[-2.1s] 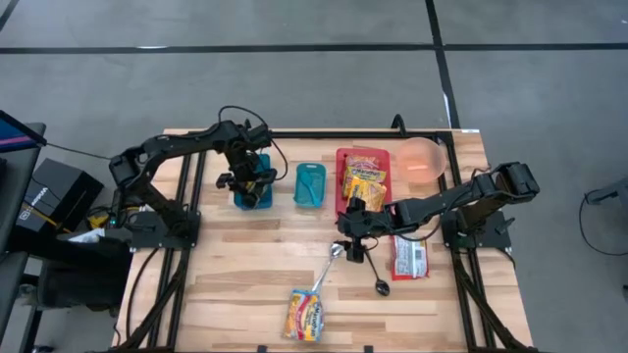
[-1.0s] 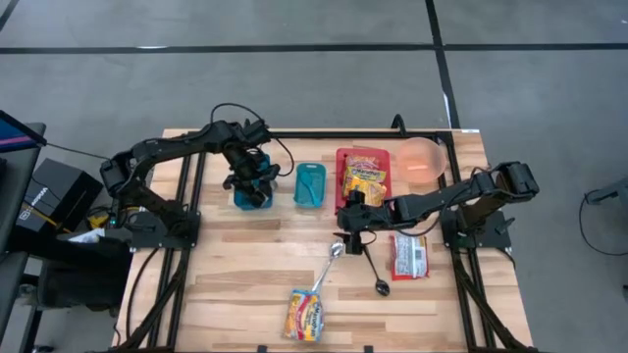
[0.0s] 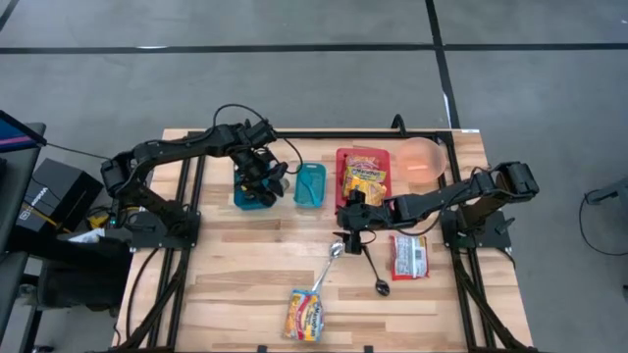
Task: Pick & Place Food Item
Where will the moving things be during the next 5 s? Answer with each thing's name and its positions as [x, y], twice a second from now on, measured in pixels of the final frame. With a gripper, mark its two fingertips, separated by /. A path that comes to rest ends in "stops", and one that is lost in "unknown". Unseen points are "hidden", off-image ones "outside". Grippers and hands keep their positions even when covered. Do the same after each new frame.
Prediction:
black-capped spice jar: [279, 184] [280, 183] [283, 179] [284, 177] [280, 170] [270, 156] [253, 146] [255, 152] [255, 157] [256, 163] [256, 163]
robot's left gripper: [272, 199]/[282, 197] [274, 198]/[284, 195] [280, 194]/[289, 189] [282, 193]/[291, 188] [283, 186]/[292, 177] [274, 165]/[281, 155] [258, 158]/[263, 147] [260, 160]/[263, 150] [260, 165]/[262, 156] [261, 171]/[264, 161] [261, 170]/[263, 161]

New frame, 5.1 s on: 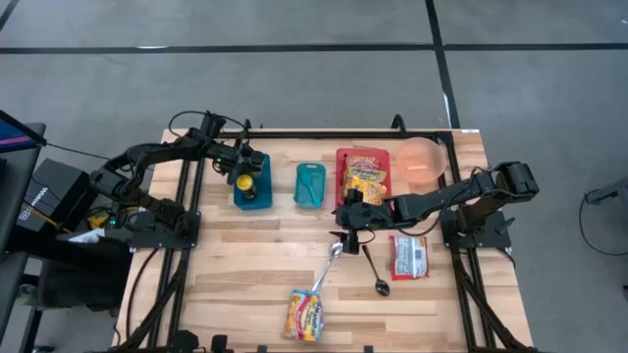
robot's left gripper: [261, 170]/[263, 160] [265, 168]/[266, 158] [264, 171]/[266, 162] [263, 173]/[265, 162] [264, 173]/[266, 162] [264, 173]/[266, 162] [265, 171]/[268, 156] [264, 167]/[267, 148] [272, 151]/[272, 147] [275, 153]/[275, 153] [277, 155]/[276, 155]

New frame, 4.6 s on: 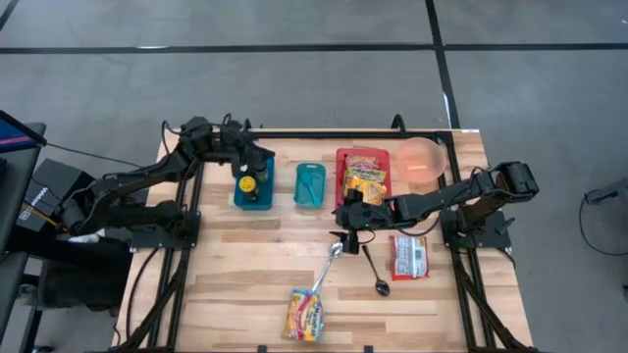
robot's left gripper: [276, 155]/[276, 155] [276, 153]/[276, 154] [276, 152]/[276, 152] [281, 180]/[281, 180] [290, 223]/[290, 223] [292, 242]/[292, 242] [292, 252]/[292, 252] [290, 250]/[290, 250] [285, 248]/[285, 248] stops
robot's right gripper: [330, 232]/[332, 214] [330, 232]/[332, 214] [330, 232]/[332, 214] [330, 232]/[332, 214] [323, 230]/[325, 212] [327, 236]/[329, 218] [347, 248]/[350, 233] [351, 244]/[358, 231] [348, 244]/[356, 234] [345, 248]/[353, 239] [334, 252]/[341, 246]

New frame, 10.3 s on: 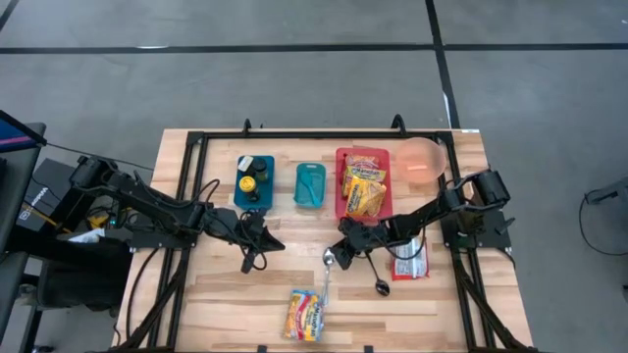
silver spoon: [328, 275] [328, 275] [326, 278] [324, 279] [325, 279] [327, 279] [328, 273] [327, 258] [326, 243] [322, 227] [318, 217]
robot's left gripper: [285, 248]/[285, 248] [285, 248]/[285, 248] [285, 248]/[285, 248] [284, 248]/[284, 248] [284, 248]/[284, 248] [284, 248]/[284, 248] [284, 248]/[284, 248] [284, 248]/[284, 248] [285, 246]/[285, 246] [289, 231]/[289, 231] [296, 227]/[296, 227]
robot's right gripper: [330, 251]/[333, 248] [330, 252]/[332, 249] [324, 257]/[326, 254] [325, 258]/[327, 255] [325, 257]/[325, 256] [325, 257]/[325, 257] [322, 256]/[322, 256] [321, 248]/[321, 248] [324, 223]/[324, 223] [327, 201]/[327, 201] [323, 189]/[323, 189]

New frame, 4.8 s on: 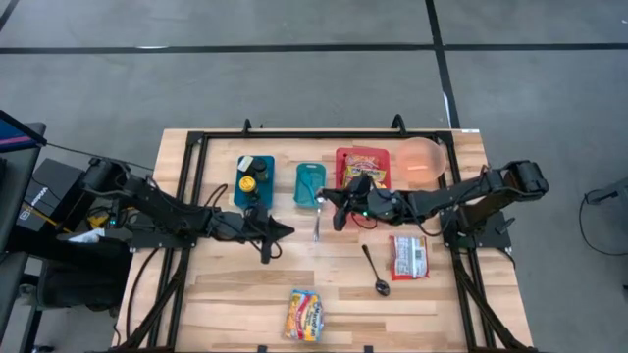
silver spoon: [318, 217] [319, 218] [324, 212] [327, 207] stops
robot's left gripper: [294, 230]/[294, 230] [295, 231]/[295, 231] [296, 225]/[296, 225] [308, 218]/[308, 218] [315, 225]/[315, 225] [318, 226]/[317, 230] [323, 228]/[322, 232] [329, 227]/[328, 232] stops

